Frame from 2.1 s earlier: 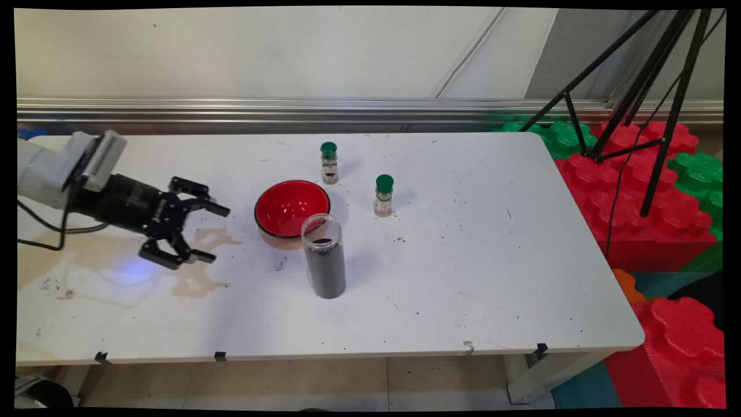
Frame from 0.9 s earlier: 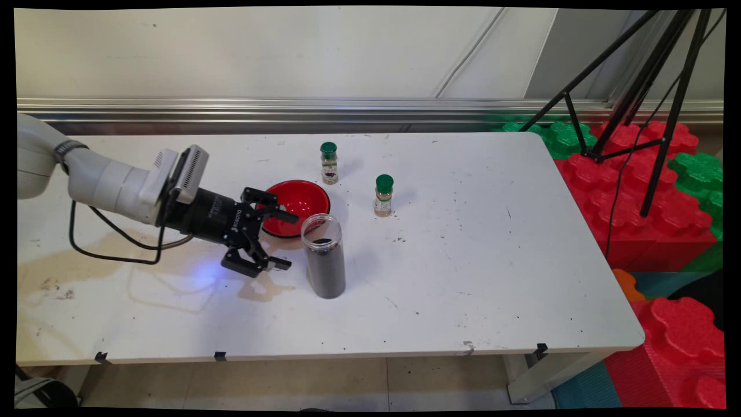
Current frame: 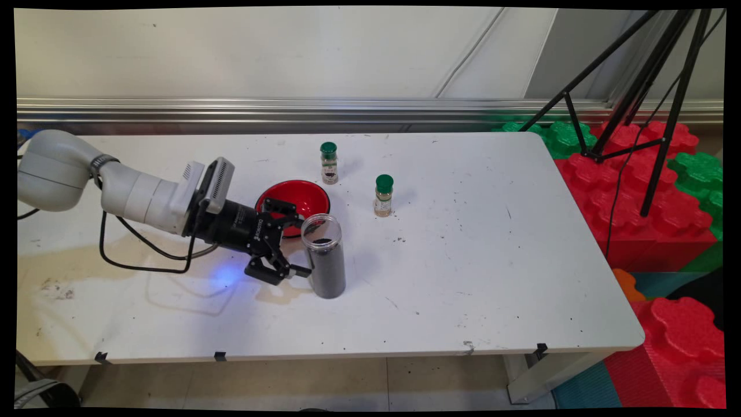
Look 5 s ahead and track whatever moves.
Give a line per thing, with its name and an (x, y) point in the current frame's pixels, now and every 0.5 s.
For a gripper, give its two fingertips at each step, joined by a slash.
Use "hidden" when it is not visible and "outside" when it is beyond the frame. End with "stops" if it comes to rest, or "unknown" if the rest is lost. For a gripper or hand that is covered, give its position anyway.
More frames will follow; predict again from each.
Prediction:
clear jar of dark granules: (324, 256) (325, 256) (327, 255) (330, 253) (332, 251) (331, 252) (323, 241) (310, 218) (293, 191) (277, 163) (274, 151)
black two-finger gripper: (315, 227)/(310, 273) (323, 232)/(318, 279) (331, 236)/(327, 279) (337, 238)/(335, 277) (340, 241)/(340, 273) (338, 242)/(339, 275) (331, 233)/(333, 265) (318, 211)/(320, 244) (302, 184)/(304, 215) (286, 156)/(288, 187) (283, 144)/(284, 174)

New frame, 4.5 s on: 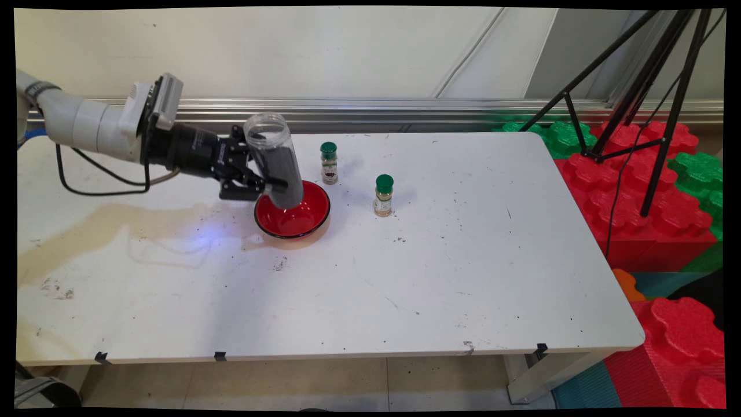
clear jar of dark granules: (276, 161) (274, 150) (273, 139) (272, 131) (273, 135) (273, 140) (274, 143) (274, 146) stops
black two-finger gripper: (285, 154)/(287, 185) (282, 143)/(284, 173) (280, 133)/(281, 161) (278, 124)/(280, 152) (280, 126)/(281, 155) (282, 128)/(280, 159) (284, 130)/(281, 161) (286, 132)/(282, 162) (286, 134)/(281, 163) stops

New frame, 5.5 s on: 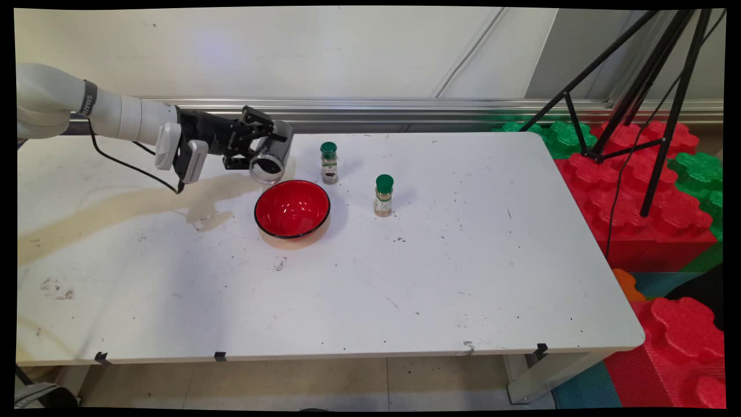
clear jar of dark granules: (272, 153) (273, 152) (274, 154) (278, 154) (281, 155) (283, 155) (285, 155) stops
black two-finger gripper: (286, 139)/(278, 161) (287, 139)/(279, 160) (289, 141)/(281, 158) (294, 143)/(286, 155) (297, 145)/(289, 154) (300, 146)/(292, 152) (301, 146)/(293, 151) (302, 147)/(295, 149) stops

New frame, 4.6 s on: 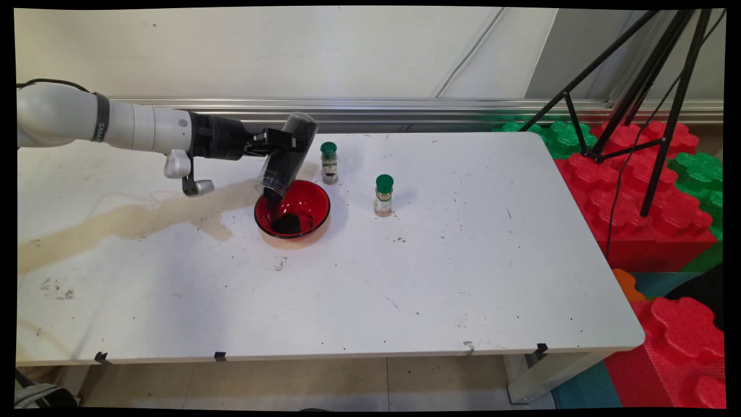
clear jar of dark granules: (288, 155) (290, 155) (292, 155) (294, 155) (296, 155) (294, 155) (289, 155) (285, 154) (282, 151) (279, 145) (276, 137)
black two-finger gripper: (304, 148)/(299, 147) (306, 148)/(300, 146) (307, 148)/(301, 146) (309, 148)/(303, 145) (311, 148)/(305, 145) (309, 147)/(303, 146) (305, 143)/(297, 149) (301, 139)/(292, 153) (297, 134)/(288, 155) (293, 127)/(284, 154) (287, 120)/(282, 152)

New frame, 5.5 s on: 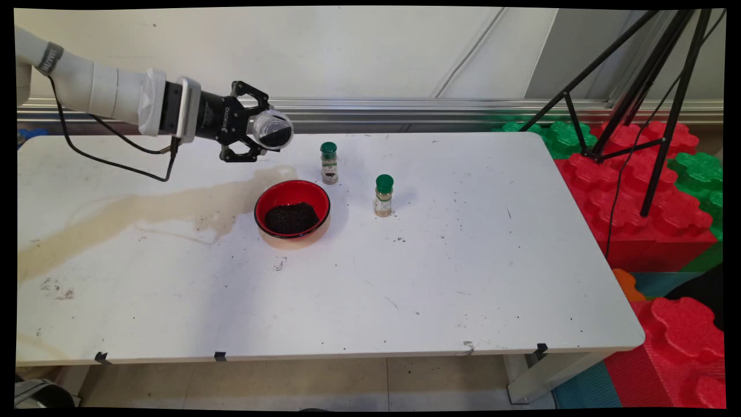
clear jar of dark granules: (273, 130) (275, 125) (281, 123) (287, 126) (290, 143) (291, 167) (291, 191) (286, 219) (280, 240) (275, 250) (270, 256)
black two-finger gripper: (282, 114)/(279, 149) (286, 116)/(284, 149) (289, 118)/(289, 150) (295, 122)/(297, 153) (298, 139)/(301, 170) (299, 162)/(301, 194) (300, 186)/(300, 219) (296, 211)/(295, 246) (289, 231)/(287, 266) (284, 241)/(281, 275) (279, 247)/(277, 281)

